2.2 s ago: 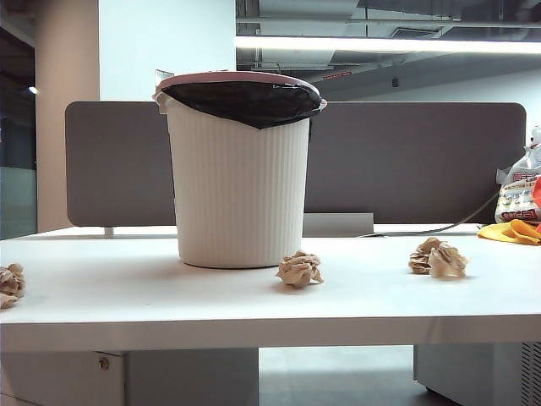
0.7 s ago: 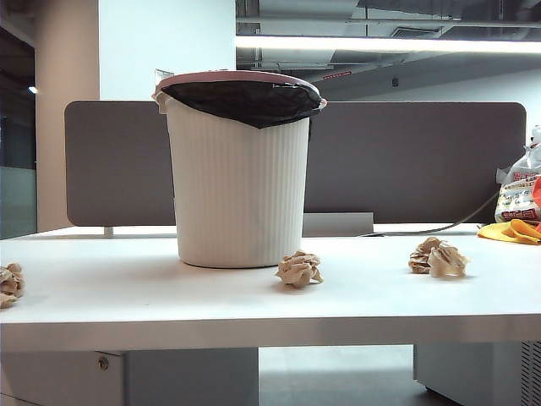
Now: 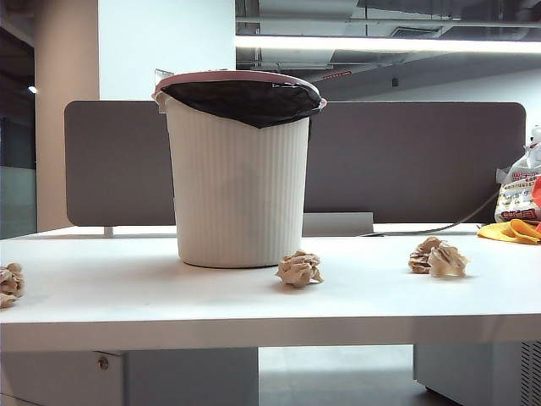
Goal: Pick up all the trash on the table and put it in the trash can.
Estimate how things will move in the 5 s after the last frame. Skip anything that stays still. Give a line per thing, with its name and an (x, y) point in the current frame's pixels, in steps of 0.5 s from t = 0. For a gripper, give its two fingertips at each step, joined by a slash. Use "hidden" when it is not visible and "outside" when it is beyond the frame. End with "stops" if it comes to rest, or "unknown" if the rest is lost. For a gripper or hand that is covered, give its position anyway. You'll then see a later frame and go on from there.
crumpled brown paper ball: (7, 285) (7, 285) (7, 285) (11, 281) (39, 235) (122, 95) (182, 21) (214, 40) (222, 69) (220, 77) (220, 77)
robot's left gripper: outside outside outside/(37, 270) outside/(16, 286) (23, 257)/(27, 256) (147, 12)/(150, 11) (196, 34)/(198, 32) (198, 59)/(217, 49) (188, 60)/(230, 42) (198, 15)/outside outside

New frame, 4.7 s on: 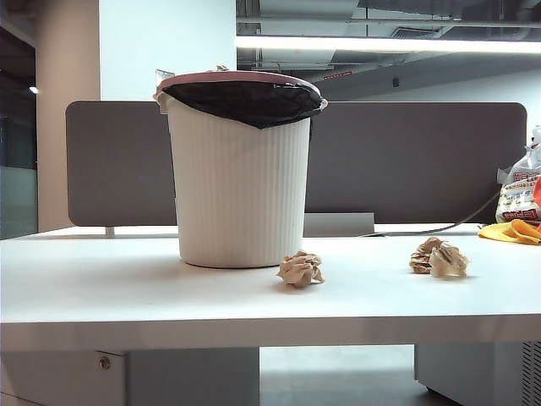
crumpled brown paper ball: (299, 269) (299, 269) (299, 269) (301, 269) (322, 267) (330, 267) (328, 267) (328, 267) (336, 265) (343, 237) (347, 70)
robot's left gripper: outside (267, 30)/outside (271, 194)/(336, 188) (279, 265)/(347, 263) (297, 261)/(315, 262) (306, 246)/(310, 246) (304, 239)/(371, 228) (304, 273)/(370, 266) (323, 265)/(337, 264) (329, 254)/(333, 253) (339, 58)/(342, 57)

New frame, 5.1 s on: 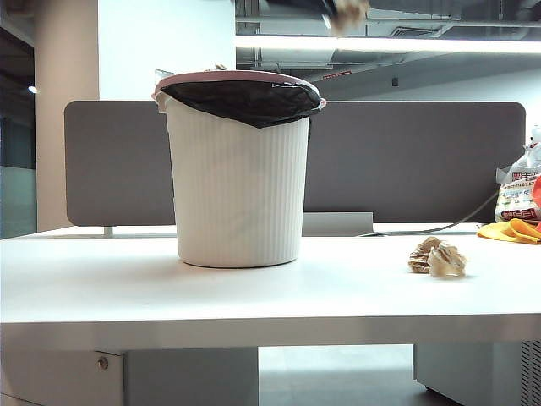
crumpled brown paper ball: (347, 13) (229, 24) hidden hidden hidden hidden hidden hidden hidden hidden hidden
large crumpled brown paper wad: (438, 258) (438, 258) (438, 258) (438, 258) (438, 258) (438, 258) (438, 258) (438, 258) (441, 258) (458, 263) (427, 179)
robot's left gripper: (327, 9)/(330, 8) (213, 22)/(216, 22) (198, 43)/(234, 35) (220, 21)/outside (336, 33)/outside (391, 176)/(453, 158) (420, 210)/(485, 192) (417, 235)/(487, 224) (411, 258)/(481, 252) (460, 254)/(465, 253) (449, 126)/(453, 124)

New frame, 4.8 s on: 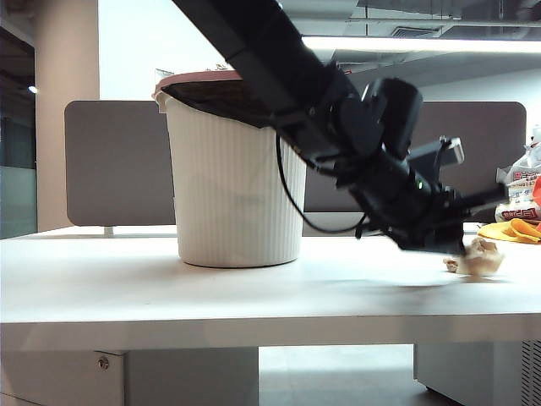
large crumpled brown paper wad: (475, 258) (372, 88) (303, 18) (266, 45) (241, 45) (246, 47) (241, 50) (236, 53) (256, 65) (254, 64) (252, 63)
robot's left gripper: (462, 254)/(466, 253) (391, 32)/(394, 30) (234, 9)/(237, 9) (226, 41)/(231, 39) (184, 30)/(233, 27) (208, 14)/outside (200, 57)/(246, 42) (210, 19)/(240, 8) (221, 71)/(264, 46) (249, 28)/outside outside

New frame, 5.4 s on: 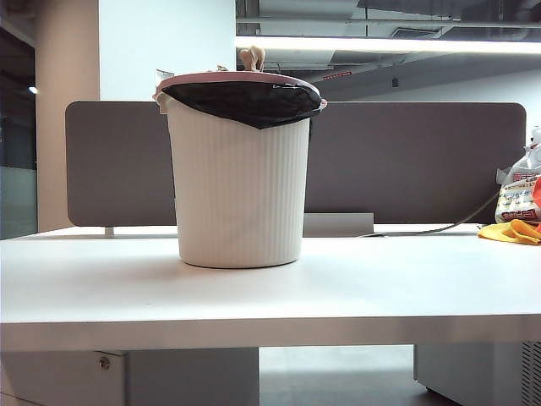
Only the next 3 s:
robot's right gripper: outside outside (495, 128)/(495, 128) (507, 221)/(507, 221) (531, 279)/(539, 281) outside outside

